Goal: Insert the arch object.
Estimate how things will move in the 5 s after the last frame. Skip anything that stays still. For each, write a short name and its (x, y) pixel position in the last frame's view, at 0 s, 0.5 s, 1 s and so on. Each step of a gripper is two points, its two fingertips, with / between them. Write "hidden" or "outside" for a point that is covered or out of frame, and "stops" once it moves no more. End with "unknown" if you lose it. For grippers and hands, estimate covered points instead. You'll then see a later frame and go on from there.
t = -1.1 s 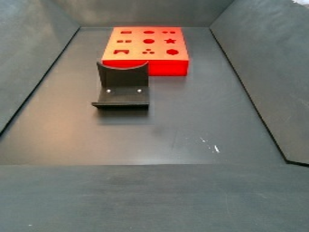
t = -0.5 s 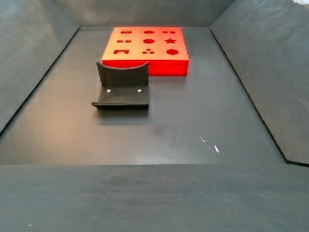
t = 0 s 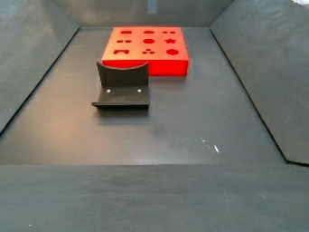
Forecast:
blue arch peg: (153, 1) (140, 12) (125, 21) (115, 28) (112, 28) (118, 29) (124, 29) (119, 30) (116, 31) (119, 34) (123, 40)
robot gripper: outside outside (118, 15)/(131, 18) (109, 23)/(120, 26) (110, 24)/(116, 27) (117, 23)/(119, 27) (124, 24)/(124, 27) (119, 25)/(119, 28) (117, 26)/(116, 30) (119, 28)/(118, 32) (123, 34)/(122, 38)

